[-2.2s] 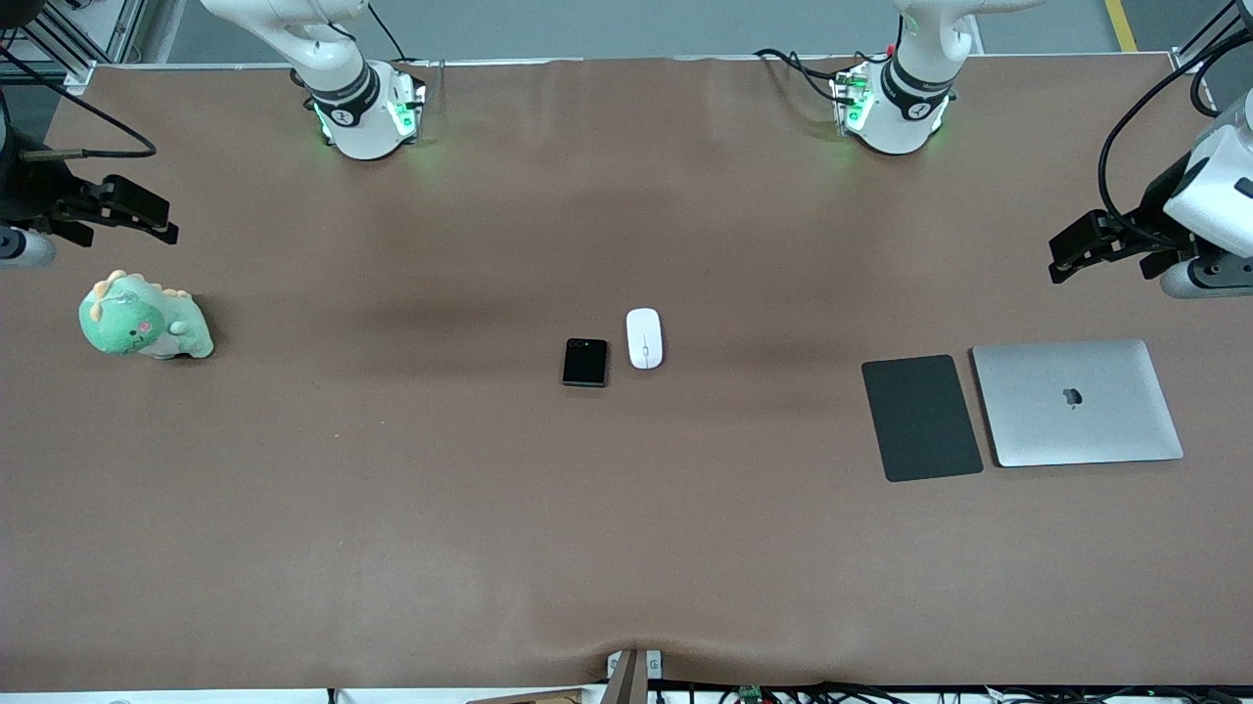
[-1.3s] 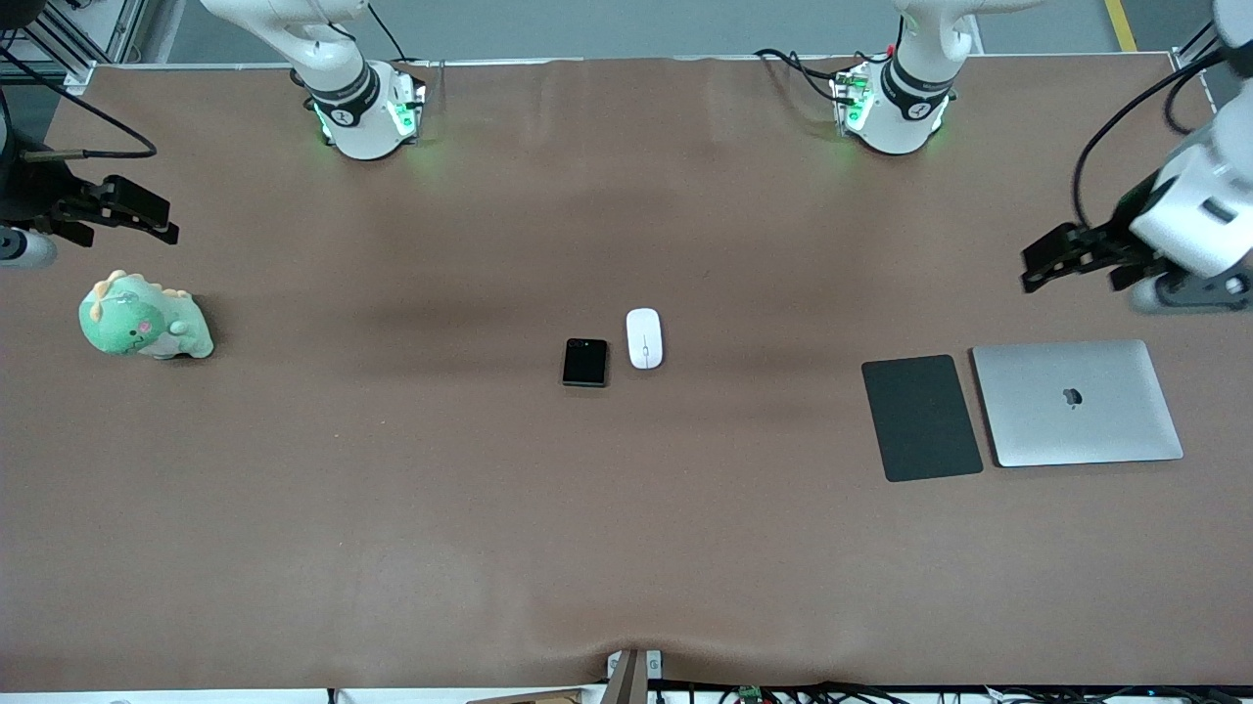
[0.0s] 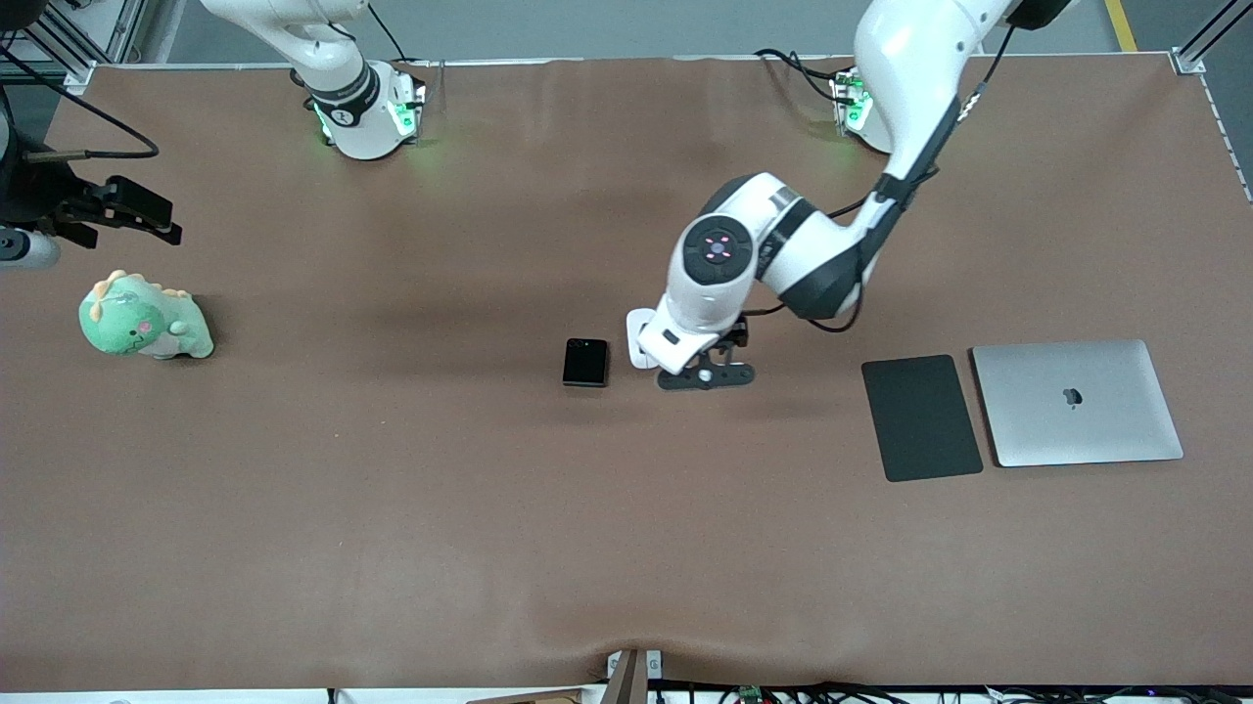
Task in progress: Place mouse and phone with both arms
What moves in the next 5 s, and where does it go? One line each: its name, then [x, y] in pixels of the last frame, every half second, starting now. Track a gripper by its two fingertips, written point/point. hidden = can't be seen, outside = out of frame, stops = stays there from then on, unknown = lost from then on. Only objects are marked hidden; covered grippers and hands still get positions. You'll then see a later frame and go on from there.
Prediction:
white computer mouse: [644, 336] hidden hidden [644, 336] [644, 336] hidden hidden hidden [939, 422] stops
robot's left gripper: [661, 353]/[718, 349] [630, 348]/[679, 344] [624, 335]/[669, 331] [621, 334]/[664, 329] [626, 334]/[661, 330] [631, 338]/[662, 334] [702, 383]/[738, 379] [862, 434]/[900, 432] [921, 426]/[959, 426] [918, 420]/[952, 419] [913, 420]/[947, 419]
robot's right gripper: [100, 241]/[177, 238] [126, 264]/[200, 257] [132, 278]/[205, 270] [152, 295]/[224, 287] [195, 324]/[263, 313] [234, 355]/[300, 342] [315, 370]/[376, 357] [395, 370]/[455, 359] [446, 377]/[504, 369] [485, 384]/[539, 377] [519, 383]/[570, 376]

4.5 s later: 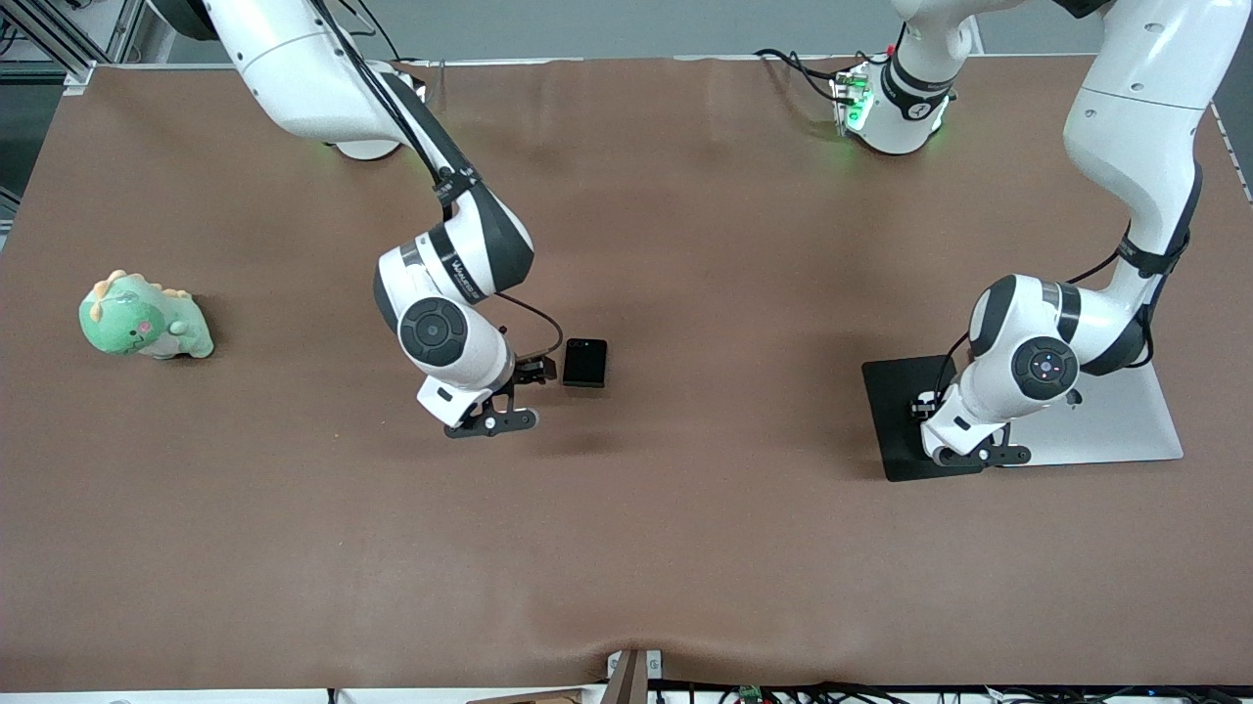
small black phone: [585, 362] [585, 362] [585, 362] [585, 362] [585, 362] [564, 369] [521, 380] [449, 380] [374, 375] [342, 372] [317, 371]
robot's left gripper: [917, 420]/[952, 419] [912, 420]/[947, 419] [903, 420]/[952, 418] [934, 445]/[991, 440] [1052, 411]/[1124, 393] [1080, 325]/[1164, 314] [1071, 263]/[1161, 259] [1070, 247]/[1159, 245] [1062, 240]/[1149, 239] stops
robot's right gripper: [486, 385]/[540, 377] [519, 382]/[571, 375] [548, 367]/[597, 366] [562, 360]/[611, 360] [569, 358]/[616, 359] [565, 358]/[607, 359] [496, 372]/[540, 380] [431, 370]/[477, 377] [347, 368]/[391, 373] [324, 365]/[366, 371] [292, 366]/[332, 371]

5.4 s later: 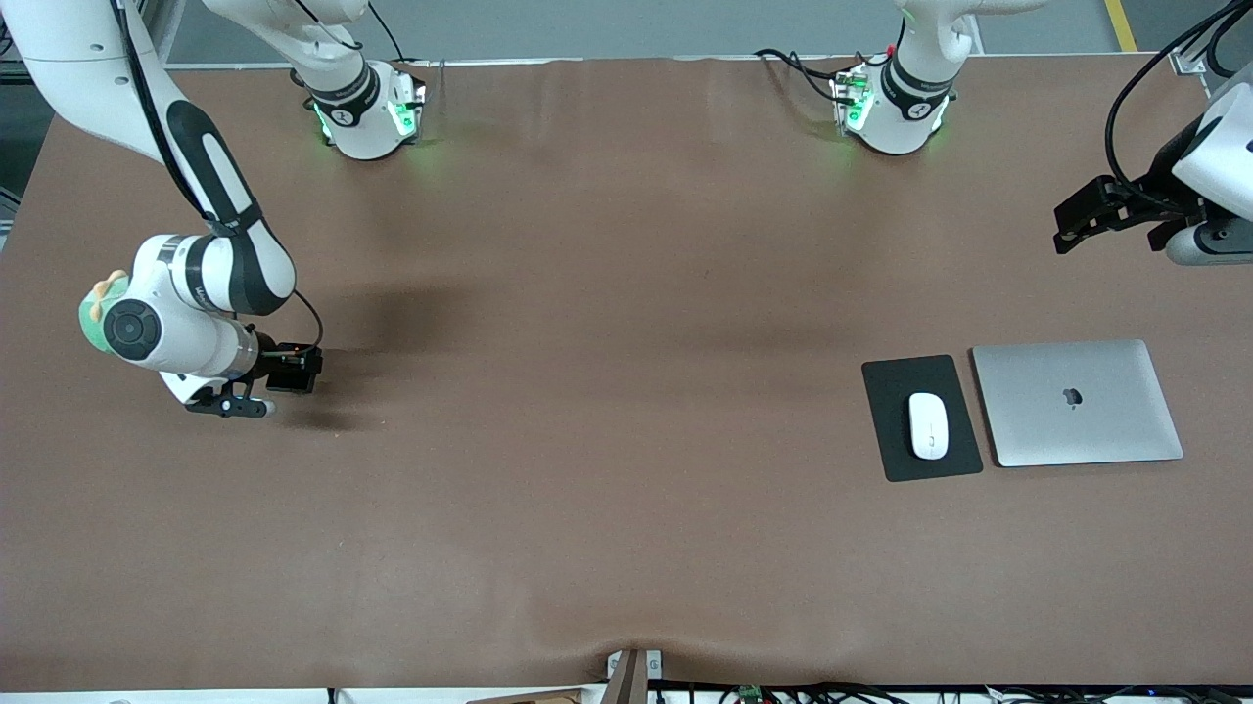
robot's right gripper: [275, 363]/[315, 367] [274, 359]/[313, 359] [264, 356]/[310, 357] [242, 372]/[291, 372] [212, 420]/[269, 417] [183, 433]/[248, 426] [109, 389]/[186, 382] [65, 303]/[151, 294] [84, 214]/[170, 203] [84, 223]/[167, 214] [79, 231]/[159, 221]

